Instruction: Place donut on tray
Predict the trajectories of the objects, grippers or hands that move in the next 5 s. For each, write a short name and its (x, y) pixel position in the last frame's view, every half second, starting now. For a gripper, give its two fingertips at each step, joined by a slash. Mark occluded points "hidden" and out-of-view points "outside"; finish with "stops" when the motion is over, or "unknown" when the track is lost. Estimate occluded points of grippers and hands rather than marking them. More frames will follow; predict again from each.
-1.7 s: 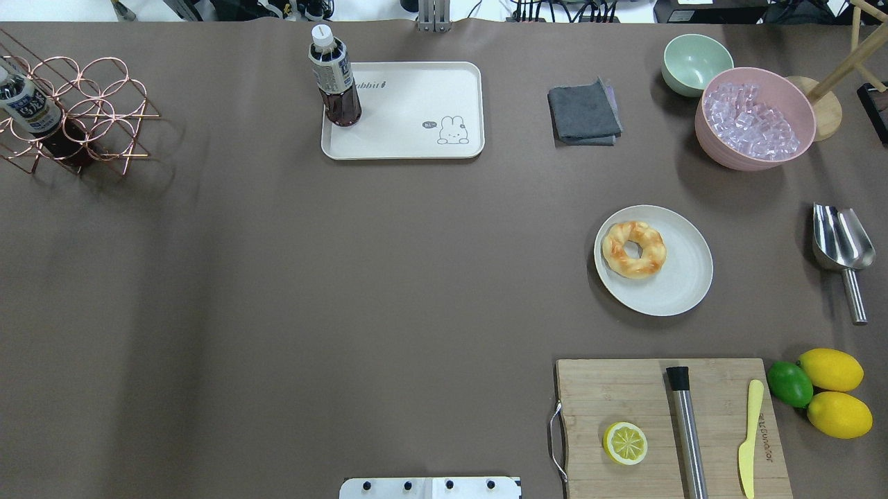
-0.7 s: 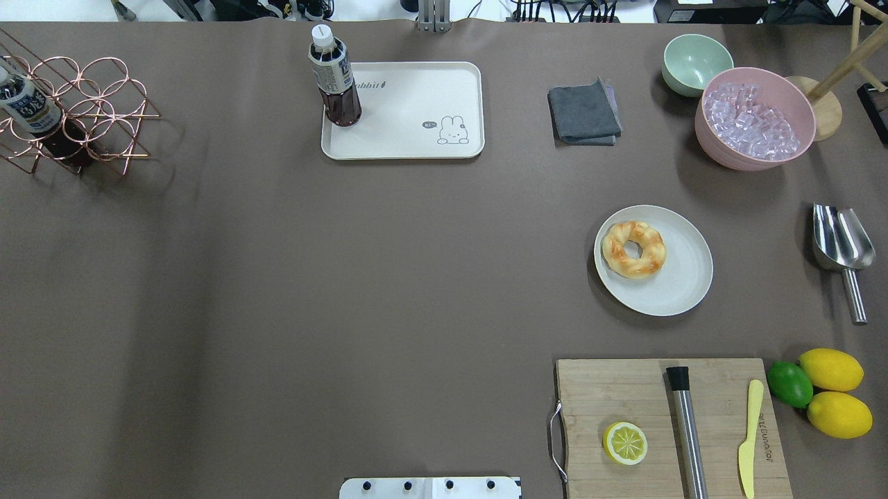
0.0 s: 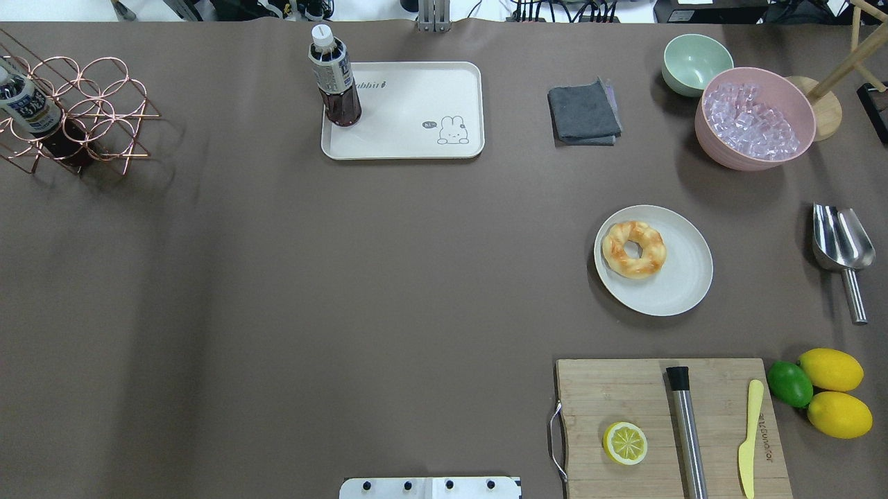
glazed donut: (634, 248) (634, 248) (634, 248) (634, 248) (634, 248) (634, 248) (634, 248) (634, 248) (631, 240) (608, 224) (537, 168)
round white plate: (653, 261) (653, 261) (653, 261) (653, 261) (653, 261) (653, 261) (653, 261) (653, 260) (650, 253) (625, 236) (550, 181)
black robot gripper: outside outside outside outside outside (756, 212)/(808, 230) (726, 228)/(772, 243) (683, 250)/(721, 262) (691, 253)/(707, 259) (675, 243)/(679, 246) (601, 194)/(605, 197)

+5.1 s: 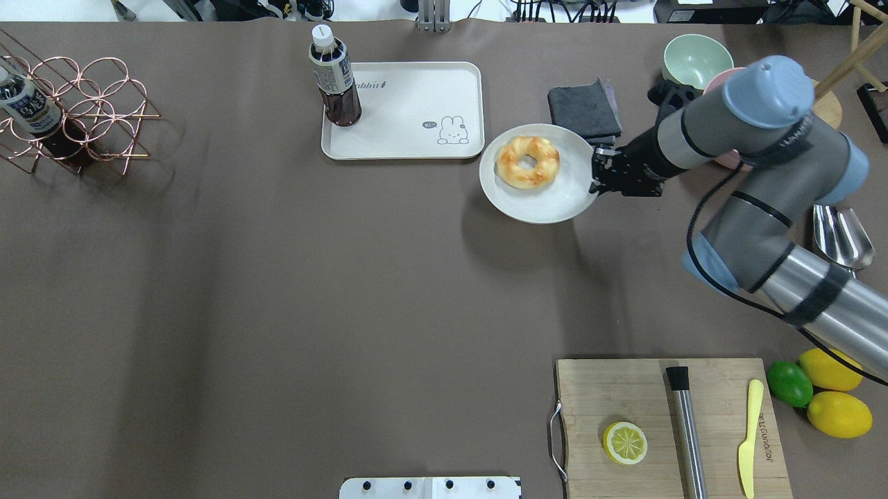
glazed donut: (527, 161) (460, 110) (441, 101) (425, 96) (417, 91) stops
round white plate: (540, 173) (466, 123) (444, 113) (426, 107) (416, 103) stops
black robot gripper: (591, 187)/(595, 190) (512, 143)/(516, 146) (486, 136)/(490, 139) (464, 132)/(468, 135) (451, 128)/(456, 132) (443, 118)/(459, 133) (466, 108)/(500, 138) (574, 127)/(618, 162) (703, 176)/(751, 204) outside outside

